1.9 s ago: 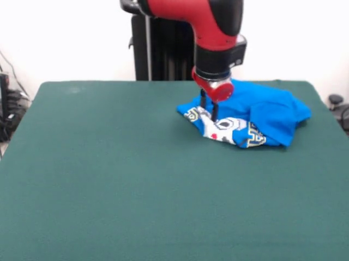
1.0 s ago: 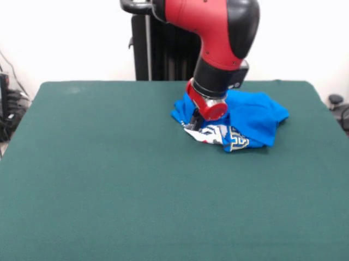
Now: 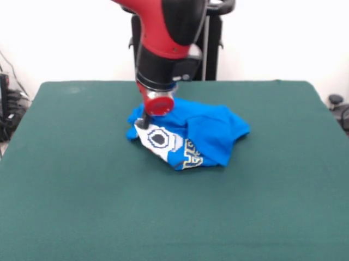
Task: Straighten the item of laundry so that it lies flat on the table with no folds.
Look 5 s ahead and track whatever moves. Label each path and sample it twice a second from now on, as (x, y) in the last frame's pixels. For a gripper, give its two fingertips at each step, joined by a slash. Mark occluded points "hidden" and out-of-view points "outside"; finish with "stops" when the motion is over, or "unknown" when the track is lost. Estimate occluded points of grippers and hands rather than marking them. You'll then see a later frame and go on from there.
blue T-shirt: (187, 133) (144, 147) (110, 156) (129, 147) (154, 150) (160, 153) (161, 148) stops
gripper: (142, 125)/(142, 125) (106, 121)/(106, 121) (66, 121)/(66, 121) (101, 110)/(101, 110) (147, 111)/(147, 111) (155, 117)/(155, 117) (147, 107)/(143, 101) (157, 95)/(151, 82) (135, 97)/(131, 83) (115, 124)/(110, 111) (120, 142)/(114, 128)

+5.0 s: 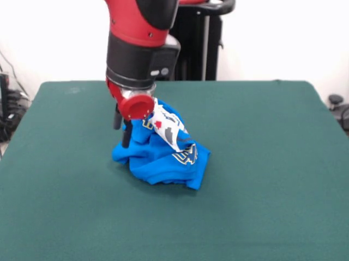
blue T-shirt: (161, 147) (161, 147) (161, 147) (159, 148) (163, 144) (160, 138) (151, 111) (190, 73) (268, 73) (320, 64) (226, 122)
gripper: (122, 145)/(116, 131) (129, 153)/(124, 139) (133, 155)/(128, 142) (128, 145)/(128, 145) (132, 135)/(132, 135) (138, 101)/(138, 101) (133, 47)/(133, 47) outside outside outside (224, 45)/(224, 45)

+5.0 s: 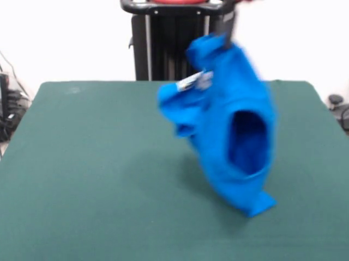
blue T-shirt: (226, 122) (186, 152) (179, 158) (166, 156) (139, 149) (115, 151) (105, 162) (104, 165) (126, 144) (180, 119) (190, 120)
gripper: (236, 39)/(236, 39) (140, 85)/(140, 85) (130, 100)/(130, 100) (116, 100)/(116, 100) (79, 81)/(79, 81) (64, 81)/(64, 81) (67, 97)/(67, 97) (71, 105)/(71, 105) (137, 67)/(137, 67) (185, 40)/(185, 40) (198, 39)/(198, 39)

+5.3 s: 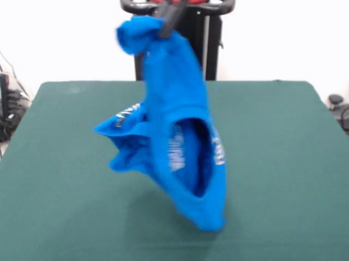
blue T-shirt: (172, 123) (78, 118) (89, 151) (104, 172) (109, 178) (112, 177) (119, 177) (131, 178) (161, 173) (227, 178) (258, 197)
gripper: (157, 33)/(157, 33) (49, 21)/(49, 21) (72, 58)/(72, 58) (121, 103)/(121, 103) (126, 104)/(126, 104) (136, 113)/(136, 113) (150, 105)/(150, 105) (177, 121)/(177, 121) (208, 115)/(208, 115) (272, 107)/(272, 107) (310, 125)/(310, 125)

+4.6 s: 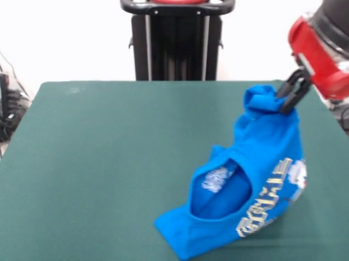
blue T-shirt: (242, 180) (262, 201) (274, 214) stops
gripper: (279, 108)/(279, 108) (319, 133)/(318, 132) (329, 159)/(313, 135) (320, 127)/(305, 103) (294, 107)/(278, 85) (242, 159)/(227, 139) (193, 173)/(186, 153) (187, 168)/(184, 148) (213, 170)/(207, 150) (218, 175)/(211, 156) (208, 184)/(201, 165)

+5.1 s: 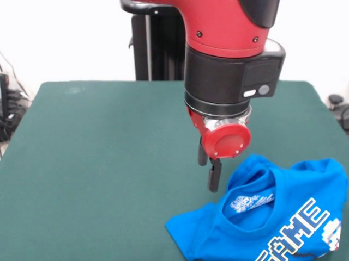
gripper: (209, 187)/(202, 167) (210, 201)/(202, 180) (222, 217)/(214, 194) (240, 215)/(231, 192) (239, 198)/(231, 175) (240, 197)/(231, 175) (239, 196)/(230, 174) (230, 184)/(222, 163) (213, 187)/(206, 168) (211, 196)/(203, 177) (219, 200)/(211, 181)

